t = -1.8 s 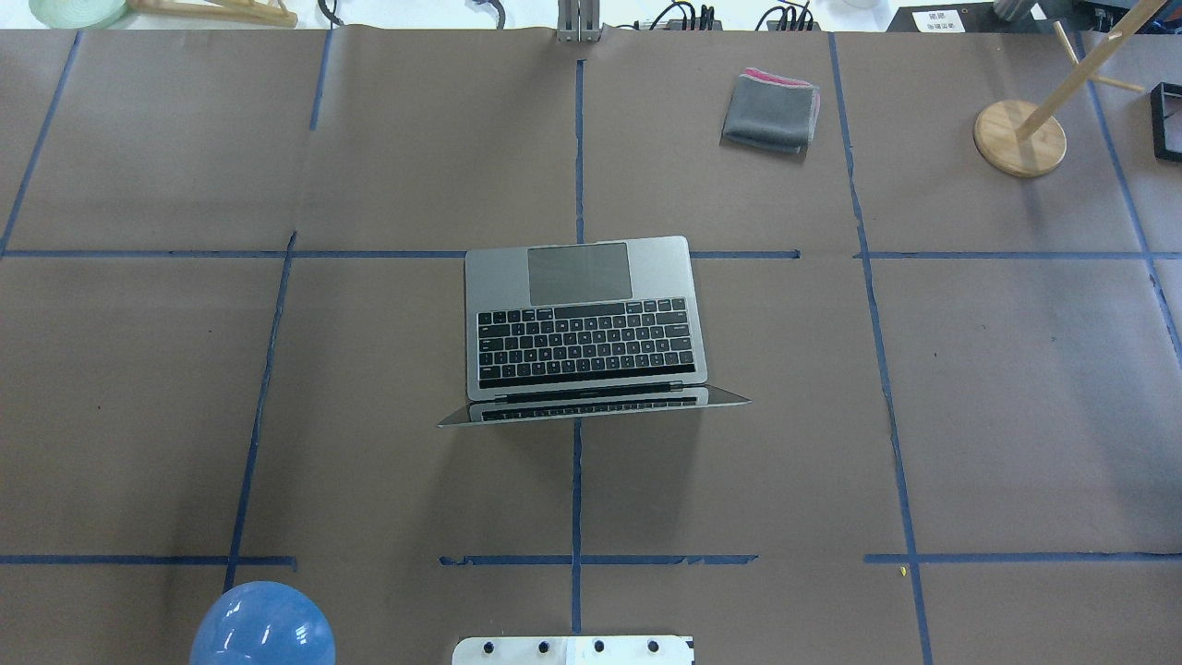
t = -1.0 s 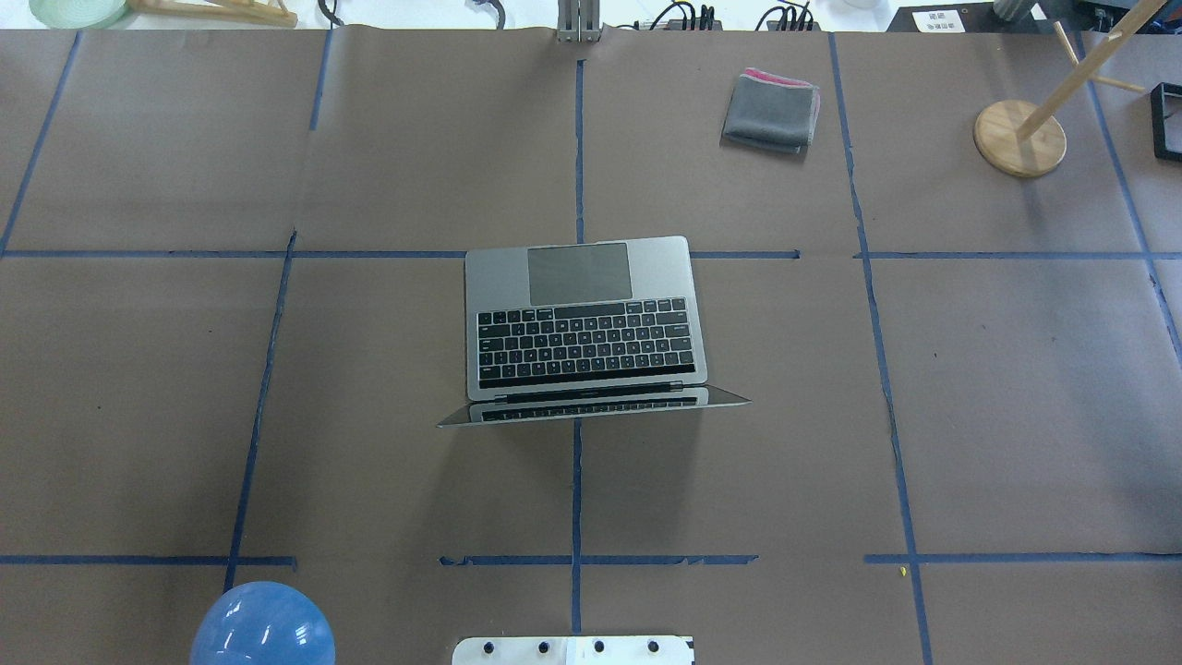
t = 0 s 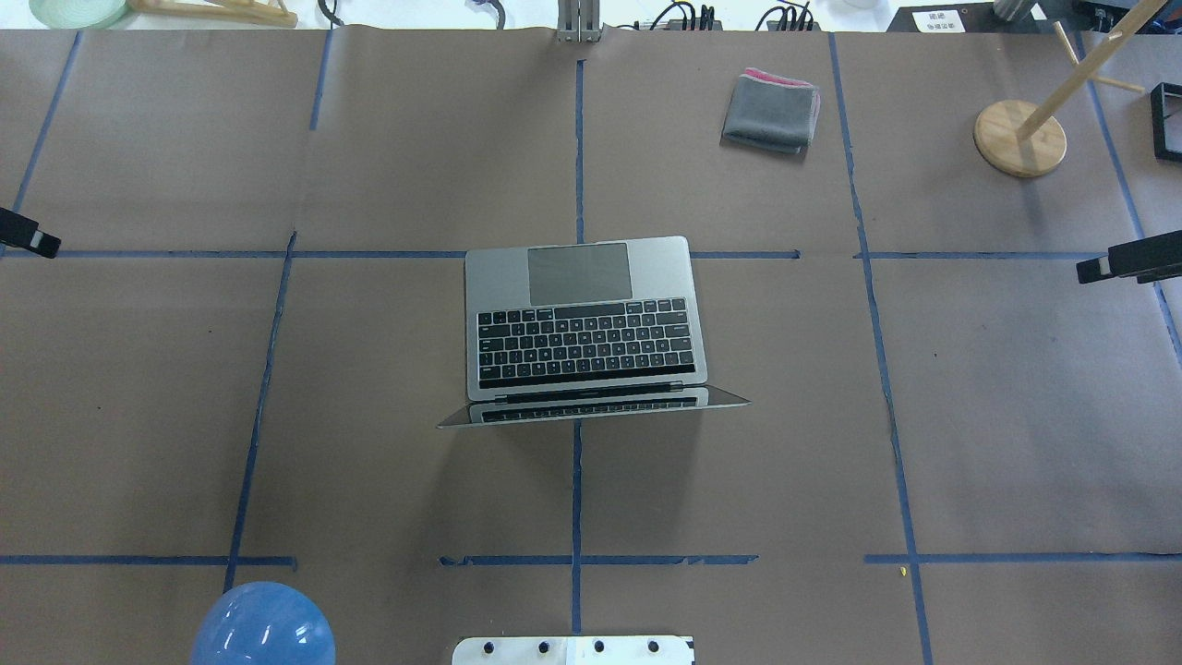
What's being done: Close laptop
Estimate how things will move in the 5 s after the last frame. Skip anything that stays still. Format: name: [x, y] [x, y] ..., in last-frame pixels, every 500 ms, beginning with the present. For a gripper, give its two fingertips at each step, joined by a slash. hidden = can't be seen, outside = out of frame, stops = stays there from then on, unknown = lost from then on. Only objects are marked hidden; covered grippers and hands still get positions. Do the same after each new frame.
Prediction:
robot's left gripper: outside/[54, 248] [161, 326]/[216, 334] [287, 402]/[326, 404] [368, 435]/[369, 436] [423, 461]/[423, 461] [447, 471]/[447, 471] [448, 471]/[448, 471] [448, 472]/[448, 472] [448, 457]/[448, 457] [451, 402]/[452, 402] [454, 335]/[454, 335]
robot's right gripper: [1079, 273]/[1133, 272] [966, 334]/[1012, 333] [896, 401]/[915, 399] [837, 456]/[837, 456] [809, 470]/[809, 470] [786, 450]/[786, 450] [767, 440]/[767, 440] [730, 423]/[730, 423] [729, 407]/[729, 407] [719, 376]/[719, 376] [711, 340]/[711, 340]

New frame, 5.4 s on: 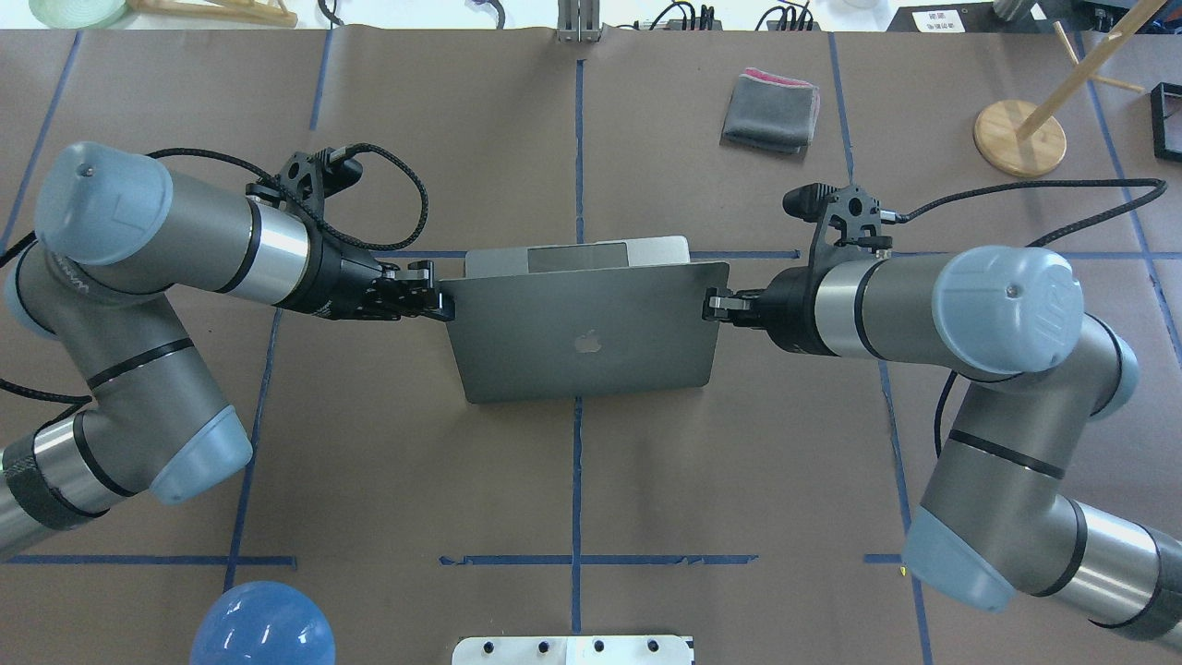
robot's left gripper: [450, 309]/[450, 309] [458, 292]/[458, 292] [462, 275]/[462, 275] [465, 276]/[465, 276] [462, 277]/[463, 277] [349, 260]/[407, 257] [113, 198]/[186, 221] outside outside outside outside
robot's right gripper: [704, 302]/[704, 302] [694, 254]/[694, 254] [690, 232]/[690, 232] [690, 241]/[690, 241] [689, 228]/[698, 230] [750, 199]/[811, 206] [958, 162]/[1025, 158] [1166, 198]/outside outside stops

